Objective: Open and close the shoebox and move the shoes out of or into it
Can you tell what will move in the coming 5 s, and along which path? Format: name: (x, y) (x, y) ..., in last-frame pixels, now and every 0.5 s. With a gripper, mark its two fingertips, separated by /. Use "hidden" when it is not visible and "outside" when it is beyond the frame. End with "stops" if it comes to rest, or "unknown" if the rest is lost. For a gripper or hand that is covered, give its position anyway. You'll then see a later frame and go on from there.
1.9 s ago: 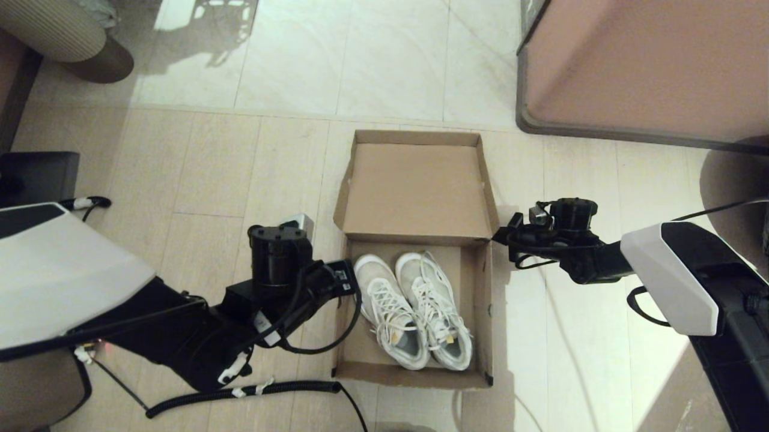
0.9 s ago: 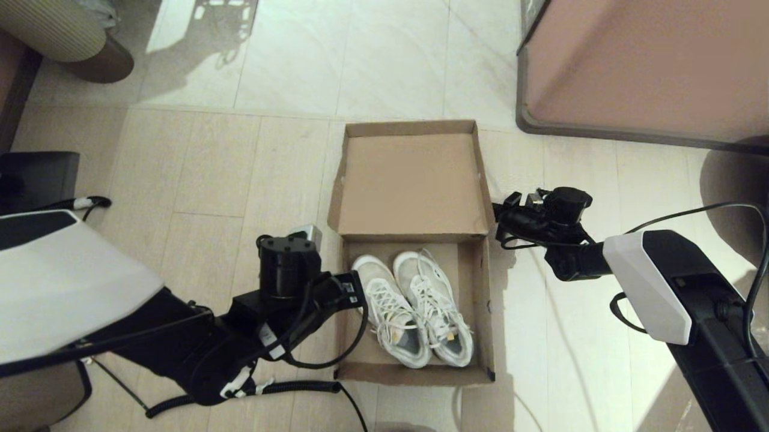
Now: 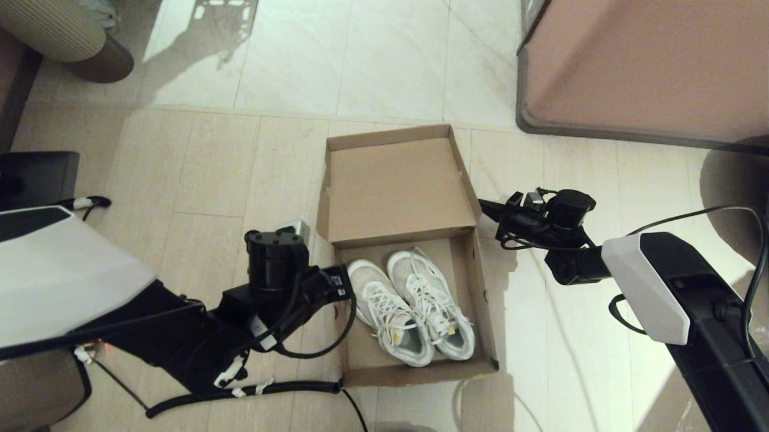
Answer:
brown cardboard shoebox: (405, 253) (405, 253) (405, 253) (405, 253) (406, 254) (420, 257) (444, 263) (446, 263) (447, 263) (449, 261) (457, 250)
white sneaker: (388, 312) (388, 312) (388, 312) (388, 312) (389, 312) (396, 312) (414, 316) (416, 316) (417, 317) (418, 317) (425, 318)
white sneaker: (431, 304) (431, 304) (431, 304) (431, 304) (432, 304) (441, 308) (460, 316) (463, 316) (464, 317) (465, 317) (471, 318)
robot's left gripper: (336, 273)/(338, 273) (311, 252)/(313, 251) (268, 220)/(269, 220) (276, 207)/(277, 206) (290, 210)/(291, 209) (328, 225)/(329, 225) (351, 233)/(352, 233) (352, 235)/(353, 235) (352, 235)/(353, 235) (353, 236)/(354, 236) (361, 238)/(362, 237)
robot's right gripper: (476, 200)/(476, 201) (510, 207)/(511, 207) (537, 208)/(538, 209) (523, 189)/(524, 190) (506, 190)/(507, 191) (504, 197)/(505, 197) (520, 201)/(520, 202) (525, 212)/(525, 213) (518, 204)/(517, 206) (509, 203)/(509, 205) (506, 198)/(505, 200)

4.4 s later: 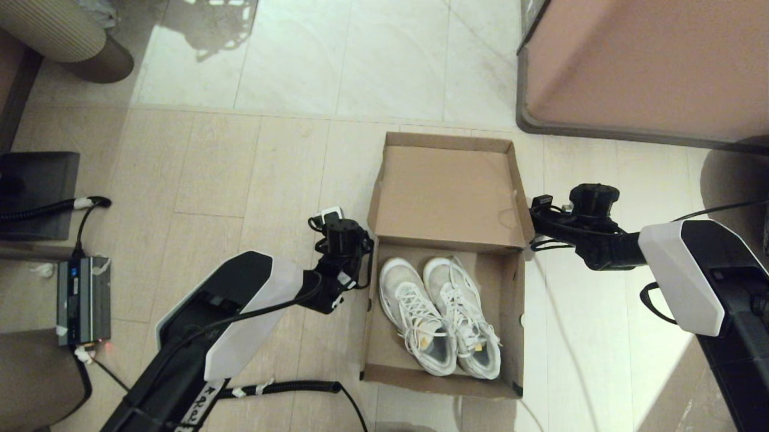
brown cardboard shoebox: (447, 263) (455, 252) (464, 242) (471, 238) (476, 236) (479, 235) (480, 235) (481, 236) (481, 238) (483, 240) (486, 245)
white sneaker: (417, 317) (423, 318) (430, 319) stops
white sneaker: (464, 317) (470, 317) (476, 318) stops
robot's left gripper: (353, 236)/(354, 235) (360, 237)/(361, 237) (366, 239)/(367, 239) (367, 241)/(369, 240) (367, 239)/(368, 239) (367, 238)/(368, 238) (364, 223)/(365, 223) (330, 199)/(332, 199) (304, 180)/(305, 179) (310, 180)/(311, 180) (319, 181)/(320, 181)
robot's right gripper: (510, 206)/(509, 207) (507, 199)/(507, 200) (511, 195)/(510, 196) (522, 190)/(521, 192) (530, 191)/(529, 192) (533, 185)/(533, 186) (536, 180)/(535, 181) (536, 172)/(535, 173) (541, 159)/(540, 161) (559, 140)/(558, 142) (568, 147)/(567, 149)

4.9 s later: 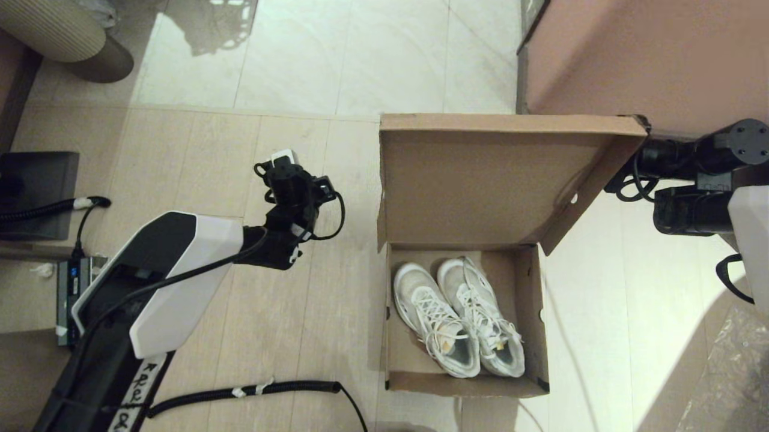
brown cardboard shoebox: (485, 242) (486, 251) (487, 260) (489, 276) (490, 309) (485, 324) (478, 324) (469, 322) stops
robot's left gripper: (316, 181)/(318, 181) (321, 181)/(322, 181) (323, 182)/(324, 181) (325, 181)/(326, 181) (325, 180)/(326, 180) (326, 176)/(328, 176) (322, 178)/(324, 178) (307, 182)/(308, 181) (249, 244)/(251, 244) (227, 338)/(229, 338) (227, 348)/(229, 348)
robot's right gripper: (566, 147)/(565, 149) (578, 140)/(577, 142) (576, 151)/(575, 153) (581, 178)/(580, 180) (595, 235)/(594, 237) (622, 268)/(621, 270) (634, 272)/(633, 273) (606, 313)/(607, 314) (599, 317)/(601, 317) (644, 330)/(646, 330) (639, 338)/(642, 338)

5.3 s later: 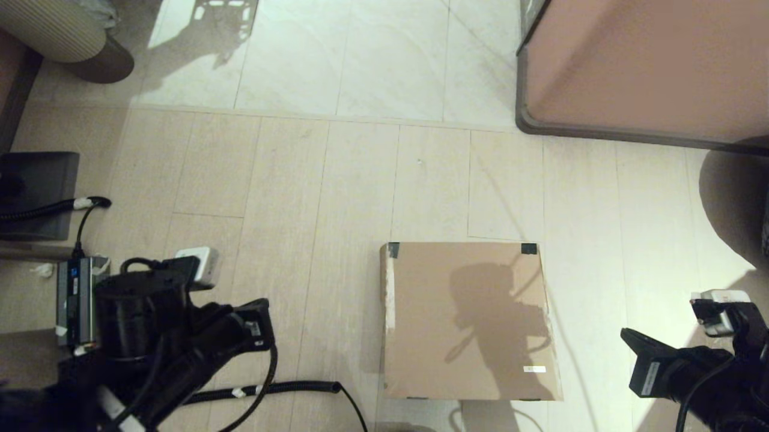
brown cardboard shoebox: (469, 322) (469, 322) (469, 322) (469, 322) (469, 322) (469, 322) (469, 322) (469, 322) (466, 321) (445, 320) (431, 320)
robot's left gripper: (259, 303)/(261, 303) (282, 296)/(283, 296) (315, 289)/(316, 289) (345, 291)/(347, 291) (351, 284)/(352, 284) (358, 269)/(360, 269) (363, 253)/(364, 253) (356, 252)/(357, 252) (366, 270)/(368, 270) (343, 244)/(344, 244) (314, 250)/(316, 250)
robot's right gripper: (622, 331)/(624, 332) (690, 334)/(693, 333) outside/(697, 431) (730, 429)/(732, 429) (680, 366)/(682, 365) (600, 324)/(602, 324) (583, 312)/(585, 312) (568, 314)/(569, 314) (542, 318)/(543, 318) (514, 308)/(515, 308) (516, 317)/(518, 316)

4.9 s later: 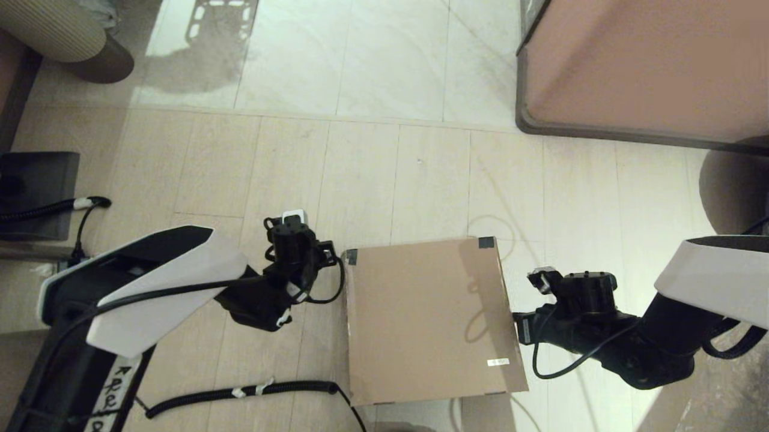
brown cardboard shoebox: (431, 320) (433, 320) (434, 320) (439, 318) (442, 317) (442, 317) (444, 316) (446, 297) (438, 270) (434, 263) (434, 263)
robot's left gripper: (316, 245)/(318, 245) (311, 283)/(312, 282) (346, 300)/(347, 300) (360, 269)/(362, 269) (342, 293)/(344, 293) (355, 306)/(356, 306) (358, 306)/(359, 305) (367, 278)/(368, 278) (358, 252)/(359, 251) (324, 246)/(326, 245) (180, 238)/(182, 237)
robot's right gripper: (512, 315)/(514, 315) (526, 321)/(527, 320) (529, 318)/(530, 318) (541, 324)/(542, 324) (553, 337)/(554, 337) (538, 331)/(539, 331) (522, 327)/(523, 327) (510, 301)/(511, 301) (503, 261)/(504, 261) (538, 248)/(540, 248) (640, 267)/(642, 267)

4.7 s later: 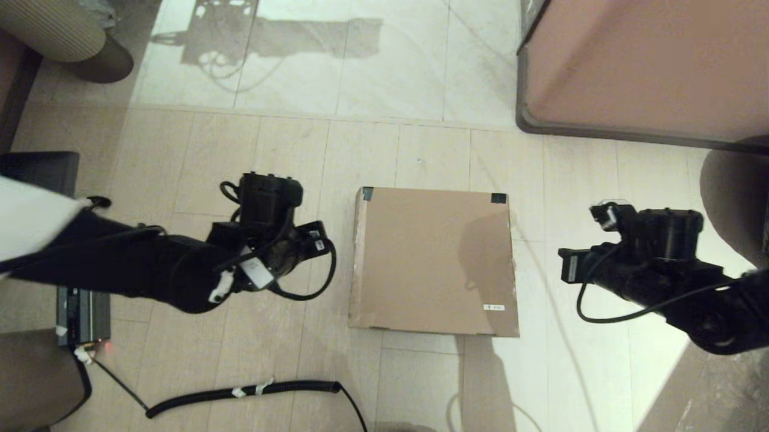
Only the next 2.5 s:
robot's left gripper: (304, 240)/(305, 240) (91, 256)/(94, 255) outside outside stops
robot's right gripper: (560, 249)/(561, 249) (690, 312)/(693, 312) outside outside outside outside

